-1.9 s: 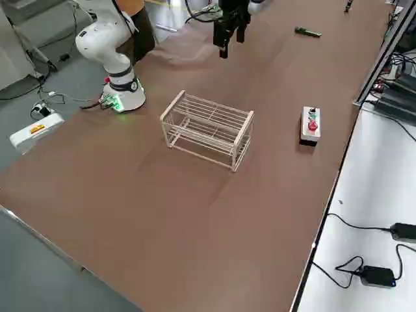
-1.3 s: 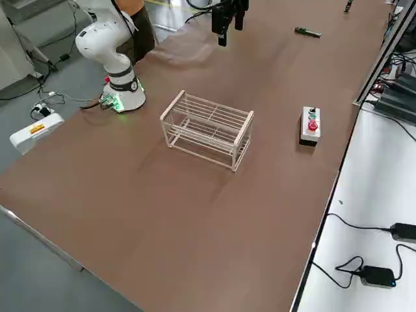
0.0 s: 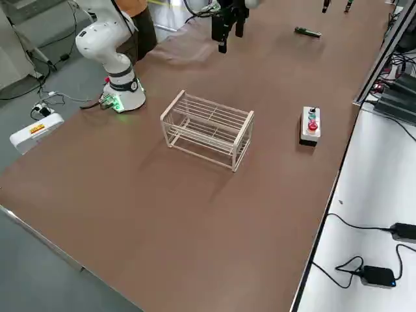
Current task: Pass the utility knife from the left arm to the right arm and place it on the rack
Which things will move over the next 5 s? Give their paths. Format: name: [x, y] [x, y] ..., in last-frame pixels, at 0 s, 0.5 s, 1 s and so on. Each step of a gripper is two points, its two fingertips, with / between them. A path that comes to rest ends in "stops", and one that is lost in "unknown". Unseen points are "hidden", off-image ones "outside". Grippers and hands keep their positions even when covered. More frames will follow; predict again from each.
green utility knife: [307, 33] [307, 33] [307, 33] [307, 33] [307, 33] [307, 33] [307, 33] [308, 33] [310, 31] [312, 26] [315, 21]
left gripper: [222, 52]/[239, 36] [221, 52]/[237, 36] [220, 53]/[236, 37] [221, 55]/[237, 39] [221, 57]/[237, 41] [222, 55]/[238, 39] [223, 53]/[238, 37] [221, 50]/[236, 34] [225, 43]/[237, 28] [237, 30]/[240, 15] [250, 16]/[244, 3]
right gripper: [324, 12]/[328, 3] [318, 23]/[323, 12] [315, 31]/[320, 20] [314, 33]/[319, 23] [313, 36]/[317, 27] [313, 36]/[316, 29] [313, 36]/[315, 31] [313, 36]/[316, 32] [316, 34]/[317, 30] [320, 28]/[319, 24] [324, 23]/[321, 19]

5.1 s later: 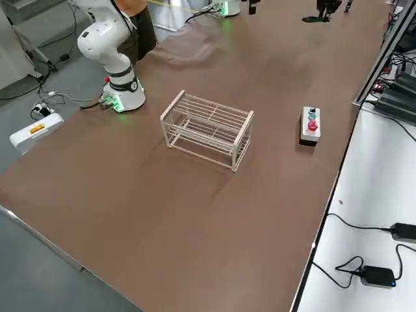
green utility knife: [315, 19] [311, 13] [307, 6] [304, 4] [301, 3] stops
left gripper: [252, 14]/[244, 1] outside outside outside outside outside outside outside outside [297, 5]/[291, 2] [298, 5]/[291, 3]
right gripper: [325, 21]/[321, 18] [321, 16]/[318, 11] [317, 10]/[316, 5] [314, 8]/[313, 4] [311, 8]/[311, 3] stops

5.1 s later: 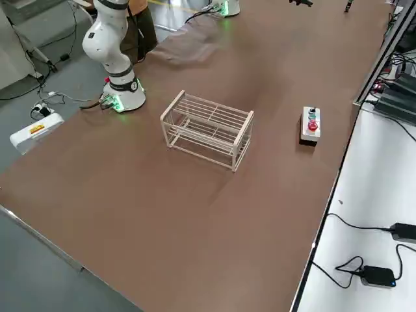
green utility knife: [301, 1] [301, 11] [274, 37] [240, 68] [232, 85] [224, 102] [222, 107] [221, 108] [221, 111] [220, 113] [219, 115]
left gripper: [298, 5]/[291, 3] [293, 12]/[295, 7] [264, 35]/[268, 30] [228, 62]/[233, 57] [220, 80]/[225, 75] [212, 98]/[217, 93] [210, 104]/[214, 99] [208, 107]/[213, 101] [208, 110]/[212, 104] [207, 113]/[211, 106] [206, 116]/[211, 109]

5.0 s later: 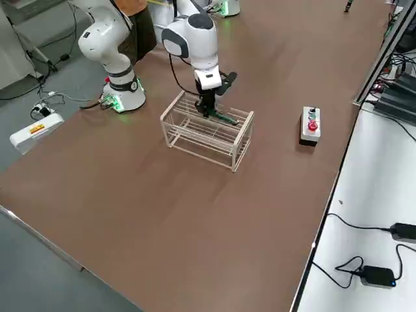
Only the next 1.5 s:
left gripper: [206, 116]/[211, 109] [210, 93]/[217, 83] [213, 70]/[224, 56] [216, 51]/[229, 34]

